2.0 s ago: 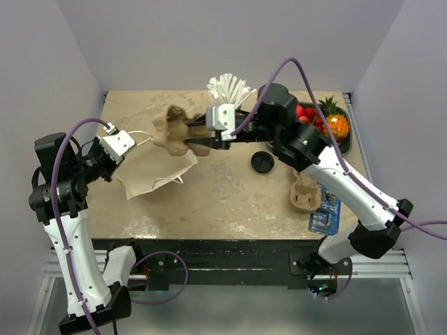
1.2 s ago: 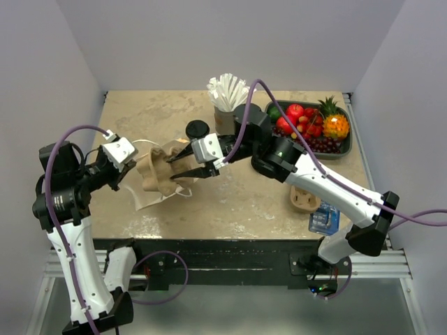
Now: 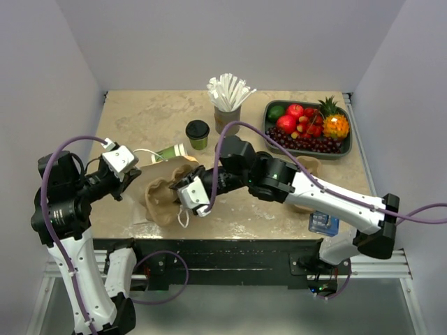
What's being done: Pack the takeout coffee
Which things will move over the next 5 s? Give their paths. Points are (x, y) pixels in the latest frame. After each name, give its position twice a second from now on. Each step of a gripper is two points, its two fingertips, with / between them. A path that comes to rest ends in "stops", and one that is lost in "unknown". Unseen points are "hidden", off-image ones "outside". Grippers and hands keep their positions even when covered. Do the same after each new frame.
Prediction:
brown paper bag: (161, 188) (161, 187) (162, 186) (163, 189) (166, 189) (167, 191) (178, 191) (190, 189) (205, 186) (220, 192) (224, 191)
cardboard cup carrier: (168, 195) (166, 189) (166, 183) (170, 178) (170, 186) (167, 193) (178, 192) (192, 191) (211, 191) (222, 195) (227, 193)
stack of green paper cups: (169, 155) hidden hidden hidden hidden hidden hidden hidden (172, 192) (172, 189) (171, 185)
robot's left gripper: (140, 170)/(140, 170) (141, 171)/(141, 171) (140, 172)/(140, 172) (140, 175)/(140, 175) (142, 174)/(142, 174) (146, 174)/(146, 174) (157, 174)/(157, 174) (175, 167)/(175, 167) (181, 159)/(181, 159) (185, 157)/(188, 160) (186, 151)/(190, 156)
robot's right gripper: (174, 199)/(169, 189) (172, 191)/(169, 180) (174, 185)/(172, 173) (175, 183)/(175, 171) (178, 190)/(177, 179) (180, 195)/(175, 186) (194, 195)/(188, 187) (206, 194)/(200, 186) (218, 191)/(214, 182) (224, 195)/(220, 187) (231, 192)/(227, 184)

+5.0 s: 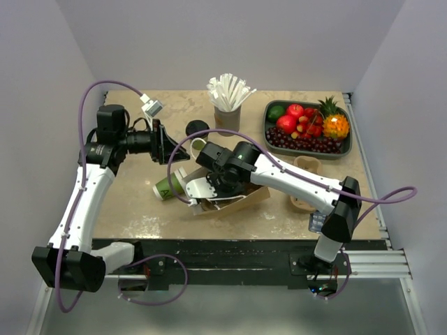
brown paper bag: (225, 191) (230, 191) (237, 191) (239, 197) (241, 204) (242, 203) (243, 201) (244, 198) stops
cardboard cup carrier: (228, 193) (234, 193) (241, 195) (241, 199) (242, 206) (242, 205) (243, 203) (244, 199) stops
stack of green paper cups: (171, 185) (172, 187) (175, 189) (173, 187) (173, 186) (168, 190) (151, 199) (131, 207) (123, 203) (123, 187) (117, 165)
robot's left gripper: (186, 150)/(190, 156) (187, 151)/(191, 156) (187, 152)/(191, 157) (170, 163)/(178, 178) (180, 159)/(195, 166) (171, 168)/(188, 176) (150, 179)/(165, 192) (136, 189)/(142, 198) (129, 196)/(129, 197) (123, 175)/(123, 175) (113, 151)/(113, 151)
robot's right gripper: (233, 192)/(229, 184) (242, 195)/(239, 188) (245, 198)/(240, 182) (245, 200)/(238, 174) (239, 185)/(237, 156) (236, 181)/(236, 152) stops

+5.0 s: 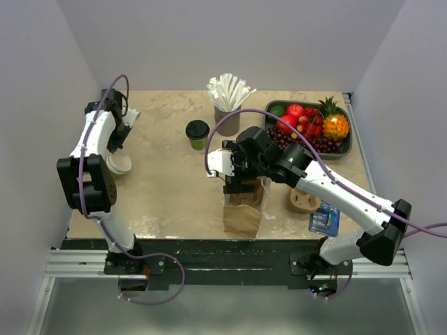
stack of green paper cups: (117, 166) (116, 150) (121, 140) (119, 143) (119, 146) (133, 134) (137, 130) stops
robot's left gripper: (113, 152)/(113, 152) (112, 135)/(112, 135) (115, 123)/(115, 123) (115, 123)/(115, 123) (112, 127)/(112, 127) (122, 119)/(123, 119) (116, 118)/(124, 113) (99, 105)/(114, 100) (176, 121)/(184, 139) (217, 133)/(218, 156) (217, 133)/(221, 151)
robot's right gripper: (235, 183)/(234, 154) (236, 183)/(236, 155) (235, 183)/(235, 155) (235, 181)/(235, 153) (234, 182)/(234, 154) (233, 180)/(233, 153) (233, 178)/(233, 150) (232, 168)/(234, 138) (248, 114)/(265, 86) (275, 126)/(288, 110) (288, 177)/(290, 141)

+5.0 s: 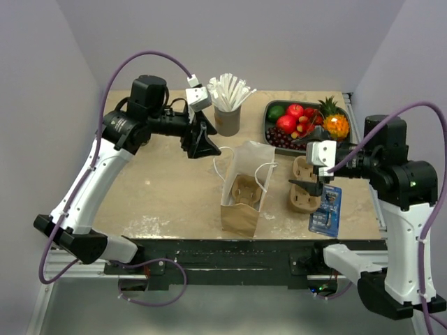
brown paper bag: (245, 191) (238, 188) (220, 179) (209, 175) (199, 170) (198, 171) (198, 172) (200, 168) (191, 146) (224, 181) (221, 183)
cardboard cup carrier: (244, 197) (238, 195) (222, 189) hidden hidden hidden hidden hidden hidden (222, 192) hidden
robot's left gripper: (217, 133)/(221, 151) (219, 148)/(220, 153) (210, 120)/(210, 120) (206, 102)/(206, 102) (204, 108)/(209, 124) (189, 94)/(202, 118) (183, 101)/(195, 120) (195, 109)/(195, 109) (190, 81)/(190, 81) (188, 101)/(198, 119) (182, 109)/(193, 128)
robot's right gripper: (289, 176)/(292, 140) (271, 173)/(269, 153) (233, 168)/(233, 168) (208, 141)/(208, 140) (216, 179)/(213, 147) (215, 177)/(214, 144) (203, 174)/(202, 151) (194, 146)/(194, 145) (190, 125)/(190, 125) (192, 160)/(193, 130) (224, 117)/(236, 90)

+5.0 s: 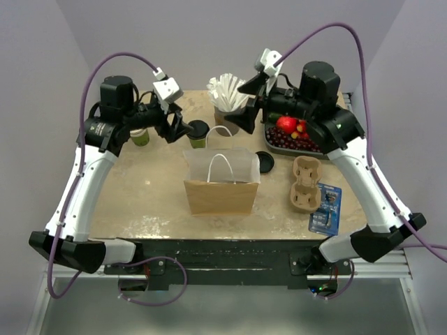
brown paper bag: (221, 183) (221, 183) (221, 186) (214, 199) (217, 220) (206, 199) (196, 204) (191, 195) (199, 187) (209, 182) (218, 181)
cardboard cup carrier: hidden hidden (221, 198) (209, 205) (210, 218) (203, 193) (197, 200) (195, 201) hidden hidden hidden
robot's left gripper: (182, 110)/(193, 128) (196, 134)/(201, 143) (204, 149)/(204, 150) (188, 141)/(194, 155) (171, 139)/(181, 150) (168, 137)/(179, 148) (164, 133)/(175, 144) (162, 114)/(180, 128) (168, 99)/(183, 114) (177, 104)/(185, 119) (188, 112)/(192, 130)
robot's right gripper: (224, 117)/(236, 90) (235, 155)/(241, 133) (231, 156)/(231, 154) (225, 165)/(225, 165) (225, 202)/(225, 202) (217, 178)/(217, 178) (214, 182)/(214, 181) (202, 170)/(202, 170) (208, 177)/(212, 157) (214, 165)/(214, 161) (236, 159)/(236, 159)

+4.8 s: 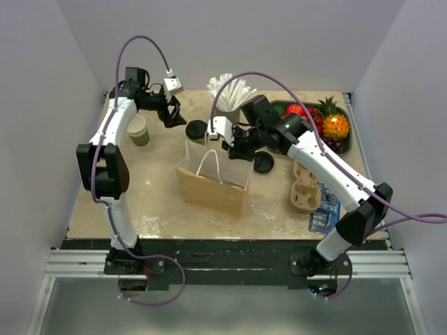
brown paper bag: (214, 179) (222, 182) (226, 184) (226, 184) (226, 184) (226, 184) (226, 184) (227, 180) (228, 176) (227, 168) (230, 176)
cardboard cup carrier: hidden hidden (226, 196) (226, 196) (226, 196) (226, 196) (226, 196) (226, 192) (228, 186) (230, 178) (228, 186)
green coffee cup with black lid: (198, 134) (198, 134) (197, 135) (196, 137) (195, 139) (195, 139) (195, 139) (194, 137) (194, 135) (185, 128) (179, 124)
robot's left gripper: (181, 105)/(187, 122) (194, 115)/(197, 133) (197, 116)/(199, 134) (200, 114)/(202, 134) (196, 120)/(200, 139) (194, 119)/(199, 138) (194, 123)/(198, 141) (194, 122)/(198, 138) (193, 121)/(197, 136) (181, 110)/(188, 127) (175, 108)/(183, 125)
robot's right gripper: (230, 157)/(230, 157) (241, 164)/(241, 164) (245, 171)/(243, 158) (245, 170)/(243, 157) (243, 168)/(242, 154) (243, 168)/(242, 155) (243, 168)/(242, 155) (243, 168)/(242, 155) (239, 168)/(240, 149) (234, 158)/(238, 138) (232, 157)/(234, 149)

